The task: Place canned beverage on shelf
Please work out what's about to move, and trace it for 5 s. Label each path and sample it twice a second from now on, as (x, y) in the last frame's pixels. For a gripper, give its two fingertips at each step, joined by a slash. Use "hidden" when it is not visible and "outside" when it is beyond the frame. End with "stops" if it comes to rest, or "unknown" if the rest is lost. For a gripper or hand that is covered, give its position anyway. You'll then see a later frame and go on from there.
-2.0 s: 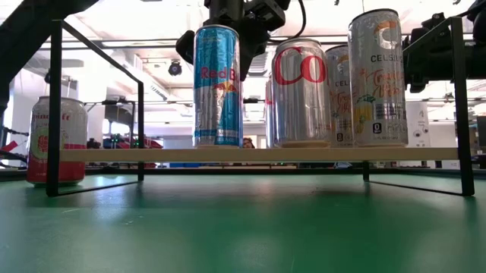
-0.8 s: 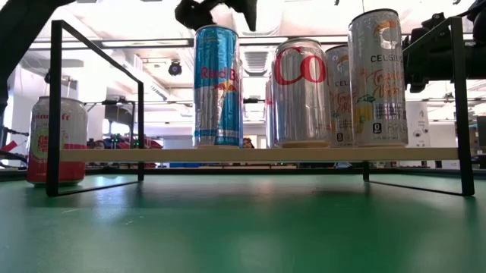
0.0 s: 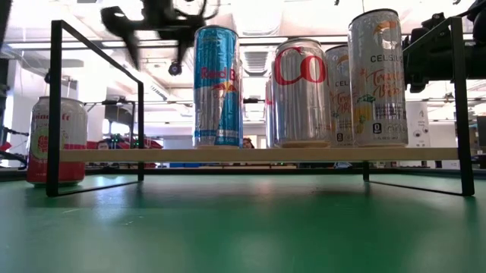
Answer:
pink and white Spindrift can: (57, 141) (57, 141) (57, 141) (57, 141) (57, 141) (56, 141) (54, 141) (37, 136) (76, 104) (120, 94) (151, 94)
robot's left gripper: (138, 73)/(176, 73) (45, 70)/(98, 77) (18, 93)/(78, 99) (31, 103)/(86, 107) (32, 110)/(87, 114) (30, 109)/(85, 111) (34, 123)/(87, 120) (20, 118)/(69, 119) (56, 85)/(94, 83) (103, 79)/(132, 78) (148, 86)/(172, 82)

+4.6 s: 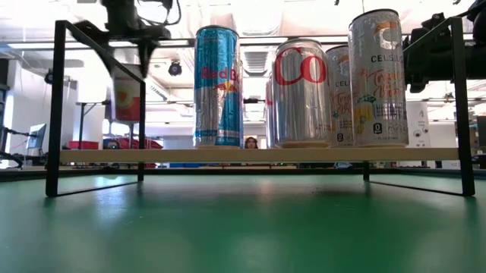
pink and white Spindrift can: (128, 94) (157, 94) (179, 92) (172, 85) (166, 78) (166, 85) (167, 92) (167, 98) (167, 100) (168, 103) (168, 105)
robot's left gripper: (113, 81)/(140, 80) (156, 86)/(180, 82) (166, 83)/(192, 78) (162, 70)/(193, 66) (151, 63)/(187, 60) (148, 72)/(186, 69) (145, 81)/(183, 75) (151, 82)/(188, 75) (153, 85)/(185, 75) (154, 89)/(182, 78) (152, 94)/(180, 84)

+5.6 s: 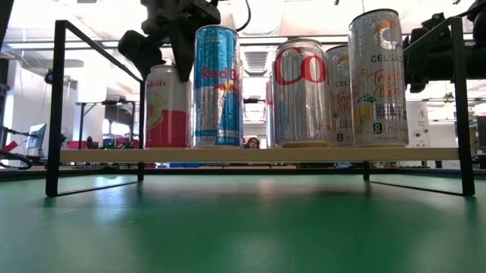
robot's left gripper: (155, 95)/(185, 81) (157, 93)/(191, 76) (153, 87)/(190, 71) (156, 94)/(184, 86) (149, 90)/(184, 84) (150, 88)/(186, 82) (148, 88)/(193, 80) (146, 86)/(190, 79) (148, 84)/(184, 81) (145, 84)/(185, 82) (141, 85)/(192, 81)

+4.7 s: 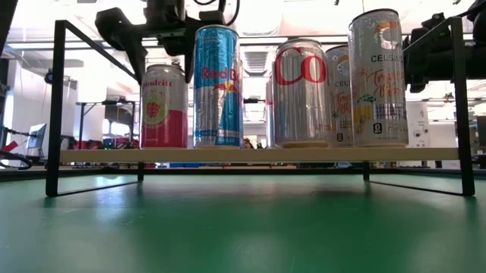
robot's left gripper: (144, 85)/(186, 83) (149, 81)/(199, 75) (160, 60)/(201, 54) (133, 76)/(172, 76) (27, 78)/(89, 82) outside/(15, 73) outside outside outside outside outside

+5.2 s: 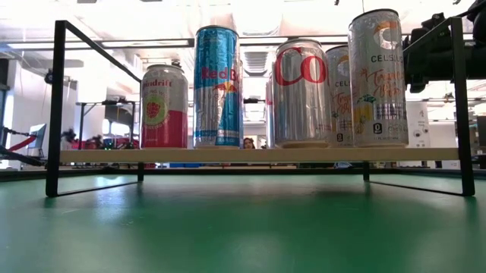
pink and white Spindrift can: hidden hidden hidden hidden hidden hidden (2, 108) (14, 105) (11, 111) stops
robot's left gripper: outside outside outside outside outside outside outside/(29, 67) outside/(40, 56) outside/(43, 40) outside/(75, 44) outside/(98, 65)

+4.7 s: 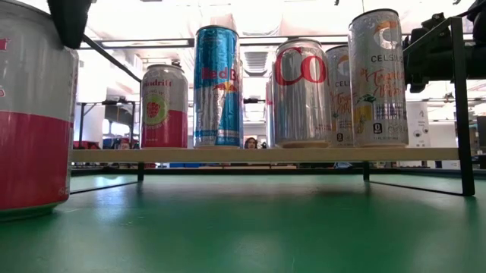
pink and white Spindrift can: (11, 111) (11, 111) (11, 111) (9, 106) (36, 85) (94, 63) (119, 64) (128, 78) (129, 85) (133, 87) (133, 89)
robot's left gripper: outside/(87, 46) outside/(87, 74) outside/(97, 79) outside/(78, 83) (13, 60)/(101, 62) (80, 37)/(147, 34) (99, 50)/(156, 51) (106, 57)/(162, 61) (108, 66)/(163, 71) (112, 70)/(164, 74) (109, 75)/(162, 80)

